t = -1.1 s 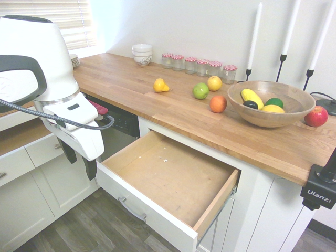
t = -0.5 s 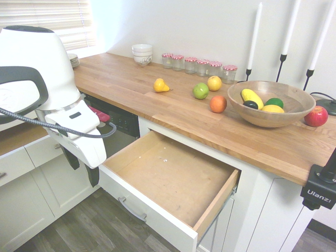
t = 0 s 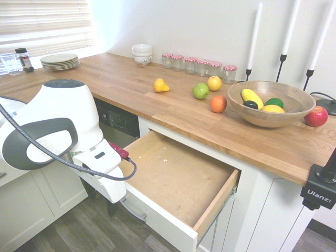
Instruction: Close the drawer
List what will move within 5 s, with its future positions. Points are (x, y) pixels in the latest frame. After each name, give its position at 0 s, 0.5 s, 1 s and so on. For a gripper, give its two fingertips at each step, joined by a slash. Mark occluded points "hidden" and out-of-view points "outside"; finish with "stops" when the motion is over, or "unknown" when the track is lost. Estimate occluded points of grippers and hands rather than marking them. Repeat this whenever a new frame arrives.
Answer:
white wooden drawer with metal handle: (168, 185) (168, 185) (168, 185) (168, 185) (168, 185) (169, 184) (172, 181) (178, 176) (184, 169) (191, 162) (194, 159)
gripper: (124, 224)/(105, 209) (133, 250)/(114, 234) outside/(118, 241) outside/(119, 245) (130, 251)/(123, 245) (130, 241)/(130, 241) (140, 223)/(140, 223) (151, 211)/(151, 211) (159, 194)/(159, 194) (176, 185)/(176, 185) (179, 178)/(179, 178)

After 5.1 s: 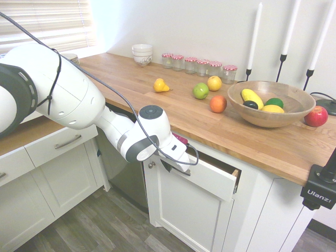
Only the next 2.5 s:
gripper: (179, 177)/(179, 177) (181, 171)/(181, 171) (184, 167)/(184, 167) (183, 184)/(183, 184) (179, 195)/(179, 195) (165, 197)/(165, 197)

